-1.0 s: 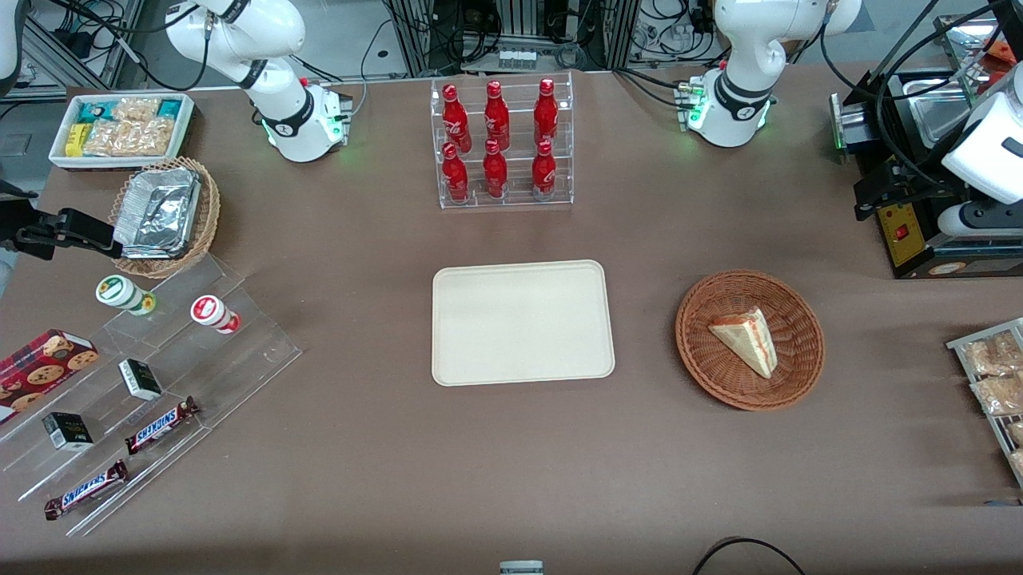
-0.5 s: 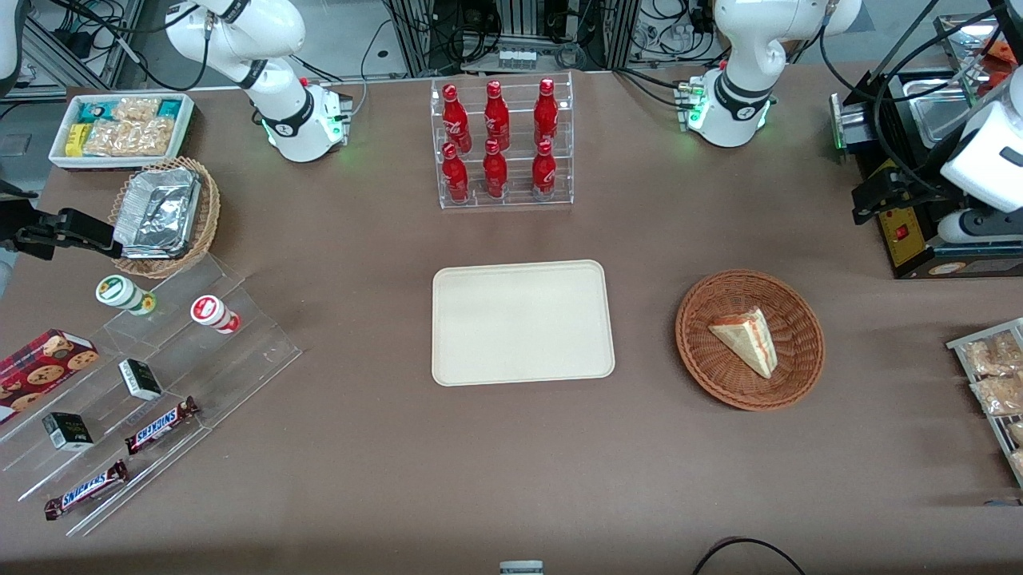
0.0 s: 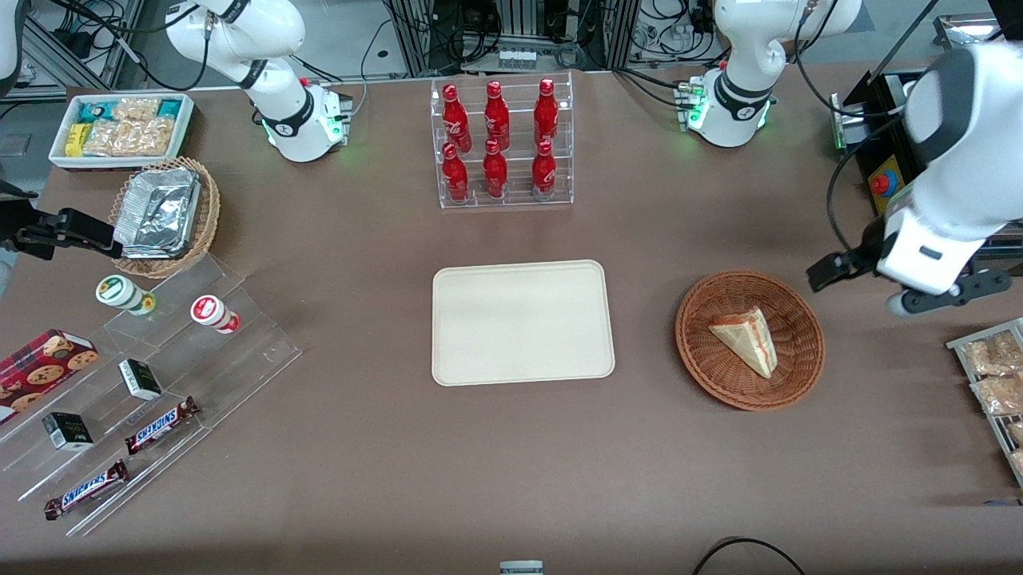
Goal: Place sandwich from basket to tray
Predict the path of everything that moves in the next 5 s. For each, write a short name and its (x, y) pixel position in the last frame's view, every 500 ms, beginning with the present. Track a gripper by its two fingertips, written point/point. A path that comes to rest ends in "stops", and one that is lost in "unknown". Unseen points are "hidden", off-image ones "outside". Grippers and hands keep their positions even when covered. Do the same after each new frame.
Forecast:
triangular sandwich: (746, 340) (746, 340) (746, 340) (746, 340) (746, 340) (751, 333) (657, 308) (541, 316) (518, 323) stops
gripper: (817, 283)/(873, 269) (779, 321)/(815, 294) (759, 332)/(786, 303) (743, 342)/(768, 313) (734, 340)/(751, 322) (749, 331)/(758, 322) (648, 286)/(657, 282) (536, 290)/(545, 288) (512, 306)/(520, 305) (515, 308)/(524, 307) (498, 315)/(536, 309)

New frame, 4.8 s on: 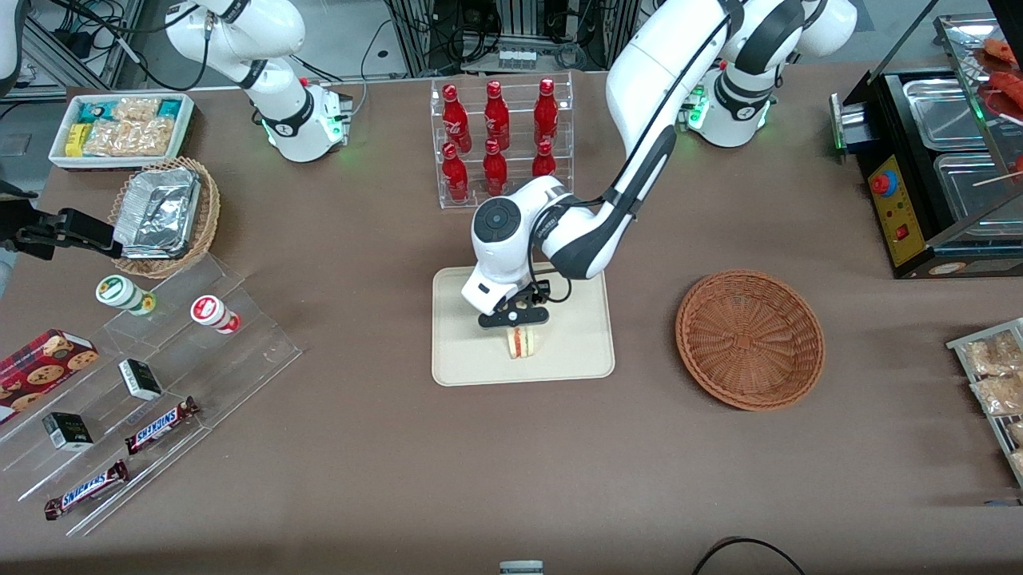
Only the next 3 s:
gripper: (504, 311)/(530, 308) (527, 311)/(575, 297) (638, 277)/(694, 258) (753, 236)/(818, 223) (833, 215)/(901, 210) (851, 226)/(921, 224) (867, 225)/(939, 226)

